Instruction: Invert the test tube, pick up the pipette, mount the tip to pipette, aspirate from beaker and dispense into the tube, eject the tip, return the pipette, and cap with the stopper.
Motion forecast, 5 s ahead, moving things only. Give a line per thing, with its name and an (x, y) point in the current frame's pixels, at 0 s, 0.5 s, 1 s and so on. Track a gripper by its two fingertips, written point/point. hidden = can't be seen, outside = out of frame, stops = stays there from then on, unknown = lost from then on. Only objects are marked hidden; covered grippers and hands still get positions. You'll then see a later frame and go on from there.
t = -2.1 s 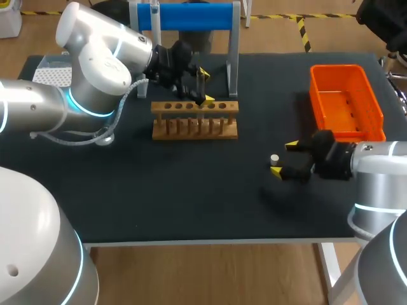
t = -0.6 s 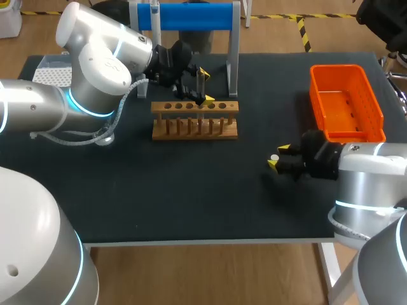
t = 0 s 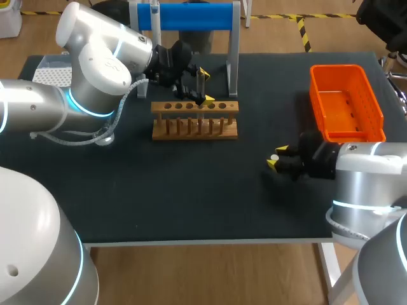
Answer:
small white stopper: (274, 159) (274, 159) (274, 159) (272, 151) (270, 137) (266, 118) (254, 90) (239, 73) (225, 67) (217, 65) (211, 64)
robot's right gripper: (267, 162)/(274, 153) (267, 162)/(274, 153) (268, 161)/(273, 154) (269, 160)/(272, 156) (265, 150)/(267, 147) (261, 120)/(263, 115) (249, 91)/(250, 86) (233, 76)/(233, 71) (221, 70)/(220, 66) (213, 67)/(212, 63) (206, 66)/(206, 62)

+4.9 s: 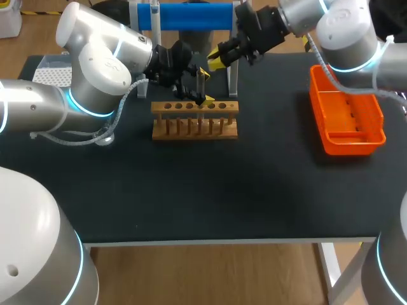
small white stopper: (212, 64) (207, 64) (203, 65) (202, 66) (201, 66) (201, 68) (201, 69) stops
robot's right gripper: (208, 66)/(207, 62) (202, 66)/(201, 62) (199, 67)/(198, 63) (197, 70)/(197, 66) (197, 69)/(196, 65) (196, 70)/(196, 65) (197, 72)/(196, 68) (197, 74)/(196, 70) (196, 77)/(195, 72) (198, 77)/(196, 63) (210, 71)/(206, 51)

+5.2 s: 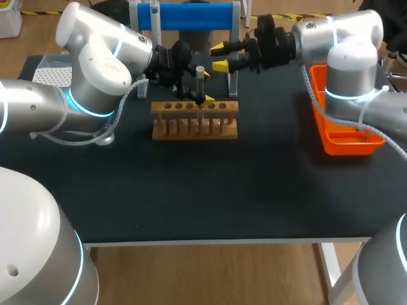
robot's right gripper: (211, 66)/(208, 54) (202, 62)/(202, 62) (198, 65)/(198, 65) (196, 65)/(196, 65) (194, 66)/(194, 66) (193, 67)/(193, 67) (193, 66)/(193, 66) (199, 57)/(199, 57) (220, 69)/(219, 53) (233, 86)/(233, 63) (233, 87)/(233, 63)

